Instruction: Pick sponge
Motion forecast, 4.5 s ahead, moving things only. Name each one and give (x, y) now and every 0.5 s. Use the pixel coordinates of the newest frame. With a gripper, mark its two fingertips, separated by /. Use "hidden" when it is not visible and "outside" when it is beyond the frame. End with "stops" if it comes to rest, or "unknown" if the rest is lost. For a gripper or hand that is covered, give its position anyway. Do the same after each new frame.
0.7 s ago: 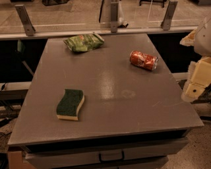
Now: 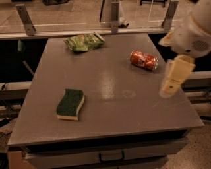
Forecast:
green and yellow sponge: (71, 105) (71, 105) (71, 105) (71, 105) (71, 105) (71, 105) (70, 102) (68, 101) (64, 92) (61, 77)
robot gripper: (164, 95)/(160, 43) (141, 94)/(137, 45) (117, 92)/(115, 47) (97, 95)/(95, 53) (83, 108)/(80, 66) (74, 117)/(70, 76) (71, 118)/(67, 83) (70, 116)/(66, 87) (67, 107)/(62, 78) (65, 93)/(59, 64)

